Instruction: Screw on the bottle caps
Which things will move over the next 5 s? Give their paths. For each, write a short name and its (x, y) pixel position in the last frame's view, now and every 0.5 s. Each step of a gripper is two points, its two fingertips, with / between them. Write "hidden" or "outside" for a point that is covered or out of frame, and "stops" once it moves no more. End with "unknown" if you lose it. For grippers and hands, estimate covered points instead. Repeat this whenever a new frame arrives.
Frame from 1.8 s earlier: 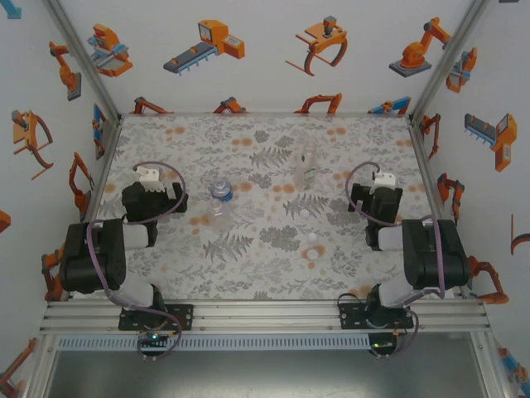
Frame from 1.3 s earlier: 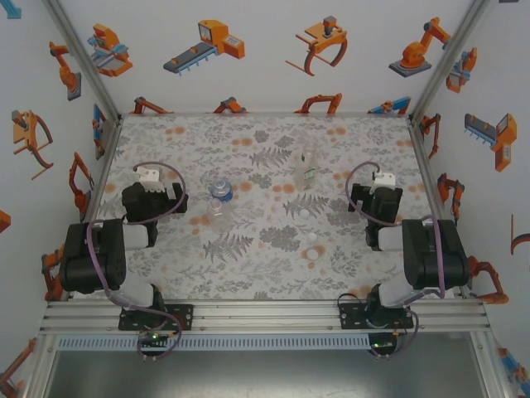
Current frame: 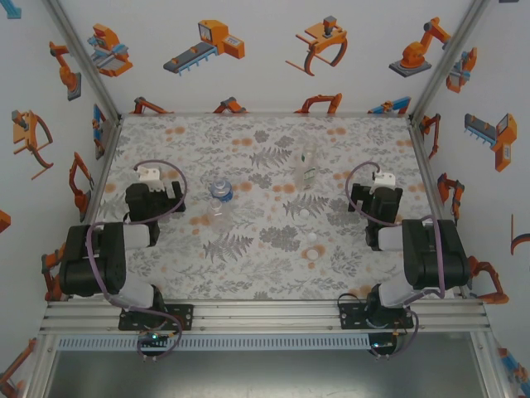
clear bottle with green label: (306, 168) (306, 168) (306, 168) (306, 168) (306, 168) (305, 168) (302, 167) (295, 163) (280, 160) (261, 154) (255, 150)
robot's left gripper: (156, 185)/(182, 185) (151, 173)/(180, 172) (139, 159)/(170, 157) (144, 172)/(173, 171) (144, 174)/(173, 172) (143, 174)/(173, 172) (144, 174)/(174, 172) (167, 165)/(193, 168) (214, 146)/(232, 166) (248, 143)/(262, 173) (249, 136)/(266, 166)
robot's right gripper: (358, 187)/(387, 191) (354, 171)/(382, 172) (317, 166)/(342, 161) (304, 158)/(327, 155) (295, 151)/(317, 147) (292, 148)/(313, 146) (291, 149)/(308, 149) (287, 143)/(305, 139) (279, 134)/(294, 127) (261, 133)/(274, 124) (250, 134)/(262, 124)

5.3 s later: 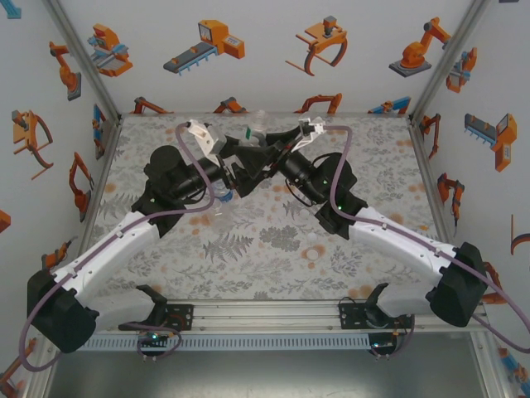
clear bottle with green label: (253, 150) (254, 153) (252, 166) (252, 175) (252, 176) (253, 175) (249, 170) (232, 158) (215, 159) (211, 161) (207, 165)
robot's left gripper: (249, 136)/(265, 162) (256, 146)/(264, 163) (258, 162)/(260, 183) (260, 174)/(258, 195) (265, 171)/(262, 196) (266, 174)/(262, 198) (266, 178)/(263, 198) (239, 154)/(241, 169) (221, 156)/(225, 172) (219, 164)/(224, 180) (209, 163)/(219, 178)
robot's right gripper: (247, 134)/(261, 124) (248, 136)/(262, 125) (255, 154)/(268, 128) (251, 156)/(256, 140) (249, 154)/(254, 139) (250, 151)/(255, 136) (250, 152)/(256, 135) (260, 151)/(276, 127) (263, 177)/(283, 165) (291, 217)/(312, 212) (307, 236)/(326, 236)

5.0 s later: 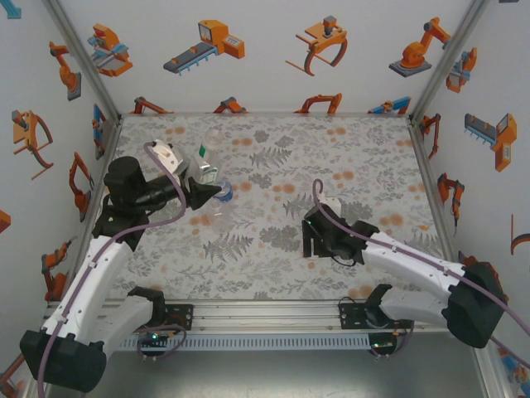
clear bottle with green label: (207, 165) (207, 166) (211, 170) (214, 172) stops
robot's left gripper: (209, 163)/(219, 178) (209, 164)/(219, 179) (214, 167)/(223, 182) (217, 172)/(226, 187) stops
robot's right gripper: (307, 236)/(326, 235) (306, 242)/(321, 241) (304, 240)/(317, 240) (296, 238)/(308, 237) (269, 233)/(280, 230) (268, 237)/(281, 234) stops

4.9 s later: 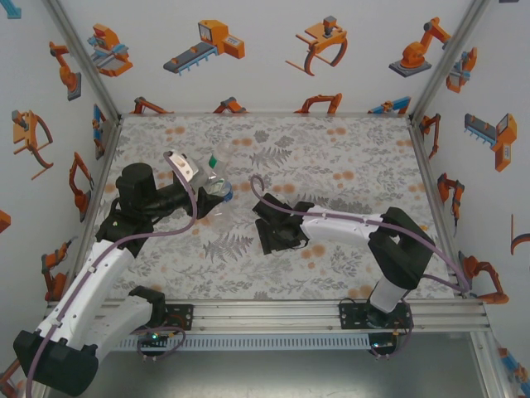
clear bottle with green label: (214, 175) (214, 175) (214, 175) (214, 175) (214, 175) (213, 173) (213, 172) (214, 172) (219, 179) (226, 200) (231, 222)
white bottle cap: hidden hidden hidden (277, 247) (277, 247) (277, 247) (277, 247) hidden hidden (286, 211) (282, 213)
robot's left gripper: (214, 173)/(224, 188) (214, 173)/(224, 188) (214, 173)/(224, 188) (214, 173)/(224, 188) (212, 172)/(223, 187) (211, 172)/(222, 187) (211, 172)/(222, 186) (211, 171)/(222, 186) (220, 176)/(230, 191) (228, 193)/(234, 211) (232, 217)/(233, 238)
robot's right gripper: (264, 239)/(279, 235) (266, 240)/(279, 237) (266, 240)/(271, 239) (273, 234)/(281, 236) (280, 230)/(293, 229) (268, 237)/(281, 233) (268, 238)/(281, 234) (267, 237)/(280, 233) (267, 229)/(278, 225) (276, 201)/(287, 194) (274, 211)/(280, 197)

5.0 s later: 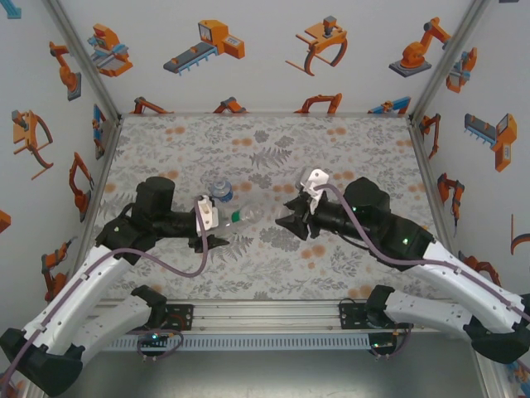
clear bottle with green label: (231, 222) (233, 225) (233, 226) (233, 228) (235, 229) (236, 230) (236, 232) (235, 233) (233, 227) (231, 224) (232, 229)
white bottle cap: (282, 213) (269, 221) (262, 218) (261, 220) (262, 221) (262, 222) (261, 225) (260, 226) hidden hidden hidden
robot's left gripper: (232, 217)/(233, 238) (232, 220)/(233, 240) (233, 221)/(233, 241) (232, 223)/(233, 243) (233, 225)/(233, 245) (234, 227)/(234, 247) (233, 229)/(233, 249) (234, 229)/(234, 249) (232, 228)/(232, 248) (224, 218)/(228, 236) (224, 215)/(229, 234)
robot's right gripper: (274, 211)/(281, 197) (261, 225)/(263, 208) (253, 221)/(253, 204) (251, 227)/(250, 209) (251, 228)/(248, 211) (250, 231)/(247, 214) (250, 234)/(247, 216) (251, 233)/(249, 216) (248, 223)/(250, 206) (252, 188)/(260, 189) (253, 185)/(261, 187)

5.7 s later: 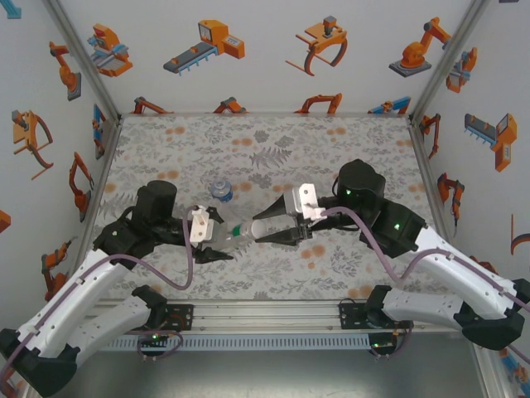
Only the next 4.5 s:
clear bottle with green label: (234, 235) (233, 234) (233, 231) (233, 225) (237, 216) (242, 223) (245, 231) (247, 235) (245, 231) (244, 225)
white bottle cap: (259, 229) (259, 226) (258, 223) (258, 221) hidden (269, 215) (272, 227) (273, 232) hidden hidden
robot's left gripper: (238, 232)/(235, 253) (240, 238)/(236, 260) (240, 235)/(237, 256) (234, 222)/(235, 243) (231, 210)/(235, 230) (240, 217)/(241, 237) (245, 230)/(243, 249) (246, 232)/(243, 252) (246, 231)/(243, 251) (238, 222)/(239, 242)
robot's right gripper: (256, 236)/(253, 216) (257, 242)/(253, 223) (255, 235)/(253, 216) (252, 203)/(257, 193) (264, 183)/(271, 188) (273, 182)/(287, 179) (271, 231)/(274, 207) (267, 241)/(266, 218) (264, 232)/(266, 217) (270, 199)/(277, 202)

